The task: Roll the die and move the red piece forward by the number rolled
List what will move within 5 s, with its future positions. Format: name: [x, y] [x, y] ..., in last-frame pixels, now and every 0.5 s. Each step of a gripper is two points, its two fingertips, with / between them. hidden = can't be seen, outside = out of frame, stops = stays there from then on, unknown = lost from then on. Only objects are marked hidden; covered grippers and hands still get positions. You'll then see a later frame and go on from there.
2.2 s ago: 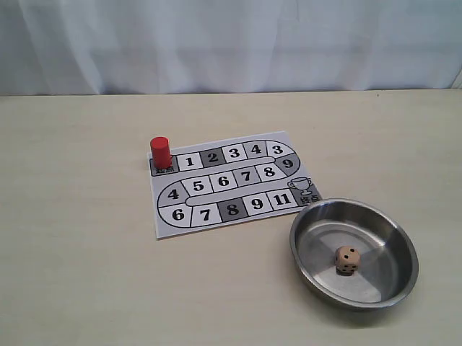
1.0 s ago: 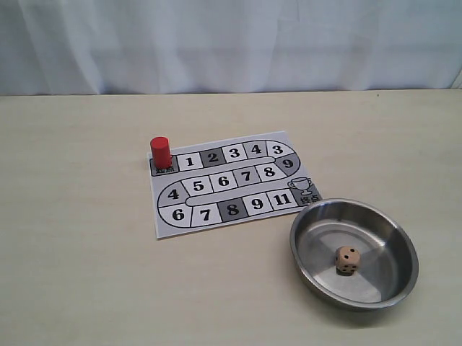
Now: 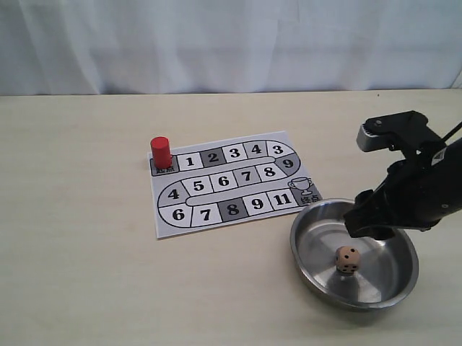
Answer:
wooden die: [348, 259] [348, 259] [348, 259] [348, 259] [349, 260] [347, 243] [344, 218] hidden [313, 189] [261, 241] [257, 309]
robot's right gripper: [350, 228]/[384, 217] [339, 251]/[372, 242] [331, 260]/[364, 253] [330, 254]/[362, 247] [331, 261]/[360, 255] [332, 263]/[356, 258] [348, 187]/[372, 179] [418, 158]/[444, 152] [310, 160]/[343, 154] [326, 147]/[364, 143] [327, 138]/[366, 133]

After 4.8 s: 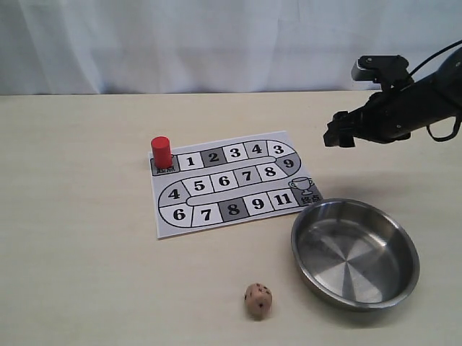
wooden die: [258, 299] [256, 325] [253, 345] stops
robot's right gripper: [327, 142]/[366, 137] [323, 149]/[360, 143] [306, 168]/[308, 167] [287, 272]/[289, 269] outside outside outside outside [193, 220]/[196, 218] [200, 173]/[203, 172] [165, 139]/[203, 131]

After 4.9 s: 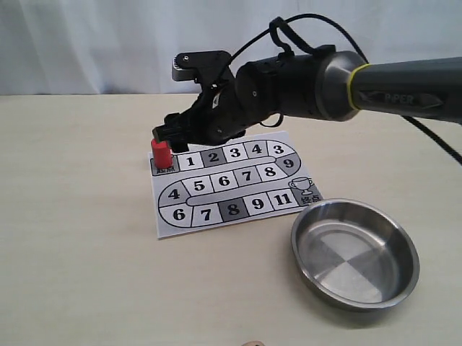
red cylindrical game piece: [161, 153] [161, 153] [162, 153] [162, 153] [166, 144] [178, 144] [190, 147] [209, 147] [230, 136] [234, 142] [253, 136]
robot's right gripper: [169, 144]/[209, 135] [148, 128]/[182, 122] [140, 137]/[173, 131] [139, 149]/[171, 142] [147, 142]/[167, 136] [175, 136]/[195, 130] [177, 143]/[196, 138] [197, 145]/[215, 139] [220, 123]/[239, 118] [222, 139]/[241, 135] [242, 132]/[260, 128]

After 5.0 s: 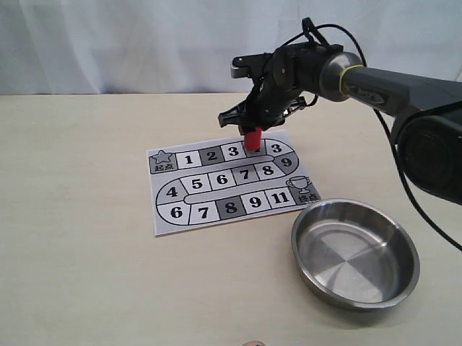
robot's right gripper: [242, 132]/[260, 128] [237, 144]/[267, 138] [246, 117]/[262, 114] [284, 137]/[286, 137] [341, 149]/[344, 149] [381, 137]/[384, 137] [457, 105]/[461, 105] outside outside outside outside

